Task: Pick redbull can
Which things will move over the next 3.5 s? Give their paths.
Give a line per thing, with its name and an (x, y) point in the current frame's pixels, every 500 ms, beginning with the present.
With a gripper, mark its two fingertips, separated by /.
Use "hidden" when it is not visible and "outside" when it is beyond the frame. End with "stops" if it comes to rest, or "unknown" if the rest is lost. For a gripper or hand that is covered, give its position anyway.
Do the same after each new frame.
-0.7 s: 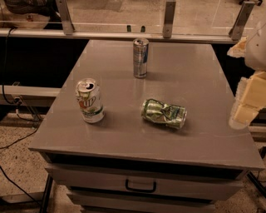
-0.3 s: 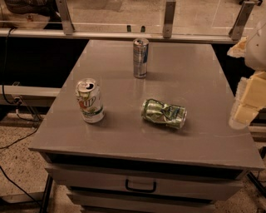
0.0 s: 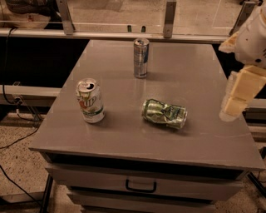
robot gripper: (226, 119)/(224, 110) (196, 101)/(194, 94) (175, 83)/(173, 76) (160, 68)/(159, 62) (149, 62)/(149, 56) (145, 60)/(145, 54) (141, 57)/(142, 51) (138, 56)/(140, 50)

